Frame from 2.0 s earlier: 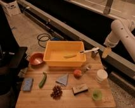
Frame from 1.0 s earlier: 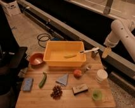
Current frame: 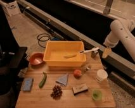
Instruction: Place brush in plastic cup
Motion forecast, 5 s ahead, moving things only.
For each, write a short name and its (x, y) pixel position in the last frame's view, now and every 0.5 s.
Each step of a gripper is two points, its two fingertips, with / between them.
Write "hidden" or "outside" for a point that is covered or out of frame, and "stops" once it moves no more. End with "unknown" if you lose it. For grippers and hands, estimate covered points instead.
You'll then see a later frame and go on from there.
white dish brush: (89, 51) (89, 51) (89, 51) (89, 51) (89, 51) (89, 51) (89, 51) (90, 51) (90, 48) (91, 47) (91, 50)
robot's right gripper: (103, 58)/(104, 46) (99, 57)/(96, 45) (90, 57)/(86, 45) (90, 56)/(86, 45) (89, 58)/(86, 48) (91, 59)/(88, 49) (89, 57)/(88, 51) (88, 54)/(88, 53) (89, 51)/(89, 50) (90, 49)/(90, 48) (89, 53)/(89, 52)

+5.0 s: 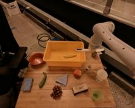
white dish brush: (91, 50) (88, 58) (88, 58) (87, 60) (90, 68) (91, 76) (91, 80) (91, 83) (89, 88) (86, 91) (88, 92)
robot's right gripper: (89, 53)/(89, 52) (87, 61)/(87, 60) (87, 61)/(87, 60) (86, 62)/(86, 61) (89, 70)/(89, 69) (90, 80)/(89, 78) (89, 81)/(89, 80) (89, 82)/(89, 81) (89, 89)/(88, 87) (85, 92)/(84, 91) (86, 94)/(85, 90)

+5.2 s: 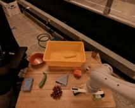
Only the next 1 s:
white dish brush: (89, 92) (89, 92) (86, 94)
robot's right gripper: (87, 96)/(86, 89) (88, 101)/(86, 85) (88, 101)/(86, 84)

